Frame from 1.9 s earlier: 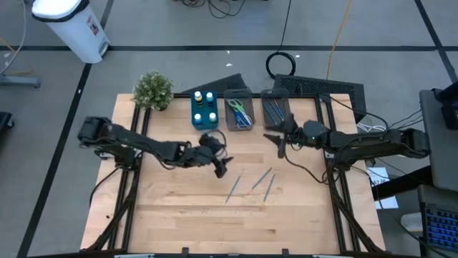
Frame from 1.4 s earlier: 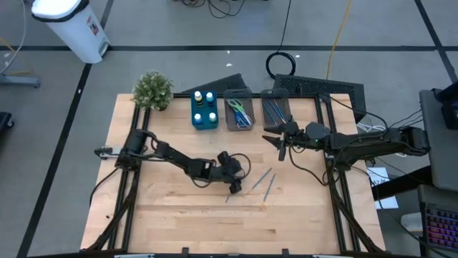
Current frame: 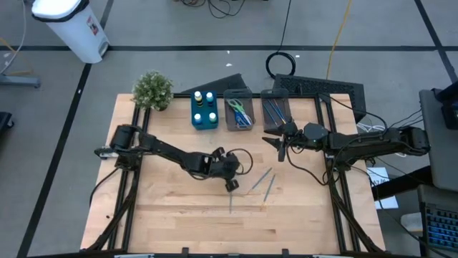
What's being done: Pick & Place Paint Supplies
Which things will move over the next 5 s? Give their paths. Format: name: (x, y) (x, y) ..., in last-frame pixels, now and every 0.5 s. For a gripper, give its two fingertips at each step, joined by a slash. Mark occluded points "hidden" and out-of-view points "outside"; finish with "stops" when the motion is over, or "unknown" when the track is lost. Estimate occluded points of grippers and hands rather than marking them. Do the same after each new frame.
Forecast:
blue paintbrush: (231, 193) (232, 194) (227, 197) (223, 200) (224, 200) (224, 200) (224, 198) (227, 193) (239, 174) (243, 154) (242, 143)
robot's left gripper: (237, 169)/(237, 169) (234, 174)/(236, 177) (234, 182)/(233, 189) (221, 177)/(220, 183) (208, 190)/(206, 195) (207, 189)/(205, 194) (207, 192)/(207, 192) (205, 191)/(205, 191) (216, 172)/(216, 173) (232, 156)/(232, 156) (230, 144)/(230, 144)
robot's right gripper: (262, 137)/(264, 131) (262, 137)/(264, 132) (262, 137)/(264, 132) (262, 138)/(264, 132) (262, 138)/(264, 132) (262, 138)/(264, 132) (262, 138)/(264, 132) (262, 138)/(264, 132) (262, 138)/(264, 132) (254, 145)/(255, 139) (244, 146)/(246, 136)

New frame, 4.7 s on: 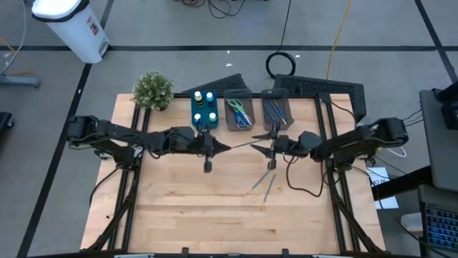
blue paintbrush: (243, 145) (242, 142) (241, 141) (244, 136) (258, 119) (274, 108) (275, 110) stops
robot's left gripper: (231, 149)/(231, 149) (230, 144)/(230, 144) (230, 144)/(230, 144) (229, 145)/(229, 148) (225, 137)/(228, 152) (223, 135)/(228, 150) (223, 135)/(228, 150) (223, 135)/(228, 150) (233, 154)/(234, 171) (250, 176)/(249, 191) (246, 172)/(248, 187)
robot's right gripper: (251, 145)/(252, 138) (242, 145)/(244, 134) (243, 143)/(243, 139) (243, 142)/(243, 142) (264, 111)/(264, 111) (280, 113)/(281, 113) (283, 114)/(285, 112) (277, 109)/(284, 104) (259, 148)/(258, 140) (259, 165)/(257, 156) (258, 162)/(257, 154)

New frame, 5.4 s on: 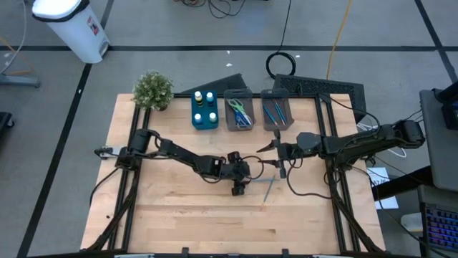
blue paintbrush: (260, 180) (258, 177) (256, 174) (253, 171) (251, 171) (250, 171) (250, 171) (251, 172) (252, 173) (248, 167) (244, 159)
blue paintbrush: (268, 192) (265, 191) (263, 190) (260, 188) (260, 188) (260, 188) (260, 188) (260, 189) (262, 195) (264, 205) (264, 210)
robot's left gripper: (241, 169)/(243, 183) (243, 179)/(243, 183) (240, 180)/(240, 180) (241, 171)/(241, 171) (239, 163)/(239, 163) (237, 171)/(238, 173) (235, 178)/(235, 184) (234, 175)/(235, 181) (233, 178)/(233, 179) (231, 169)/(231, 169) (230, 162)/(230, 162)
robot's right gripper: (258, 160)/(257, 152) (258, 160)/(257, 152) (257, 157)/(257, 149) (266, 154)/(266, 146) (273, 147)/(274, 139) (270, 149)/(271, 141) (269, 147)/(270, 140) (269, 148)/(270, 140) (269, 148)/(270, 140) (269, 148)/(270, 140) (255, 161)/(256, 150)

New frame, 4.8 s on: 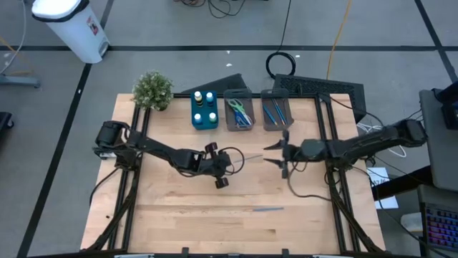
blue paintbrush: (244, 159) (243, 159) (243, 158) (247, 156) (262, 124) (275, 105) (274, 108) (274, 110) stops
robot's left gripper: (230, 164)/(230, 164) (228, 162)/(228, 162) (228, 162)/(228, 162) (230, 157)/(231, 160) (229, 150)/(231, 158) (230, 152)/(233, 160) (230, 151)/(233, 159) (230, 151)/(233, 160) (231, 154)/(233, 163) (240, 163)/(243, 171) (249, 188)/(248, 197)
robot's right gripper: (264, 157)/(264, 149) (245, 165)/(245, 154) (245, 160)/(245, 156) (247, 156)/(247, 156) (265, 121)/(265, 121) (280, 112)/(280, 112) (280, 113)/(283, 111) (270, 113)/(275, 108) (267, 132)/(268, 126) (275, 163)/(273, 155) (281, 180)/(277, 169)

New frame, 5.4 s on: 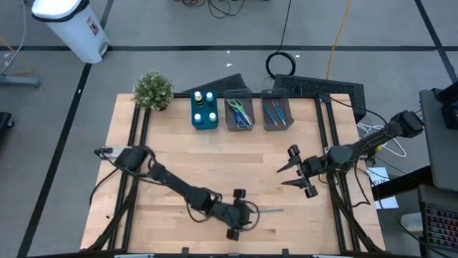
blue paintbrush: (264, 211) (264, 211) (264, 211) (264, 211) (261, 204) (260, 199) (260, 197) (261, 199) (260, 186) (262, 164) (267, 138)
robot's left gripper: (255, 213)/(253, 223) (245, 206)/(245, 216) (244, 208)/(244, 217) (244, 211)/(244, 211) (244, 206)/(244, 206) (246, 198)/(246, 198) (246, 197)/(246, 197) (246, 196)/(246, 197) (244, 201)/(244, 203) (214, 189)/(214, 192) (186, 159)/(186, 161)
robot's right gripper: (282, 183)/(278, 172) (280, 186)/(275, 176) (279, 186)/(275, 176) (279, 186)/(275, 176) (277, 187)/(273, 178) (266, 195)/(264, 183) (259, 202)/(258, 192) (259, 201)/(259, 201) (259, 194)/(259, 193) (254, 154)/(254, 153) (270, 106)/(270, 106)

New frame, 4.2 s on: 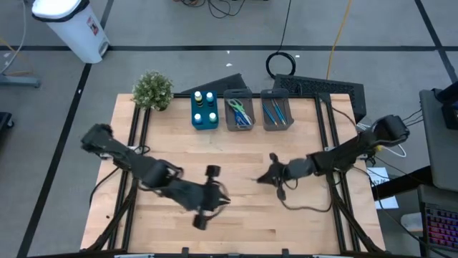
blue paintbrush: (259, 180) (264, 154) (270, 128) (272, 113) stops
robot's left gripper: (233, 199)/(233, 201) (200, 173)/(200, 175) (181, 155)/(181, 157) (179, 153)/(179, 155) (173, 148)/(173, 149) (168, 148)/(168, 150) stops
robot's right gripper: (257, 183)/(257, 183) (259, 124)/(259, 124) (272, 108)/(272, 108) (273, 109)/(277, 106) (290, 115)/(295, 109) (291, 128)/(295, 120) (289, 133)/(291, 126) stops

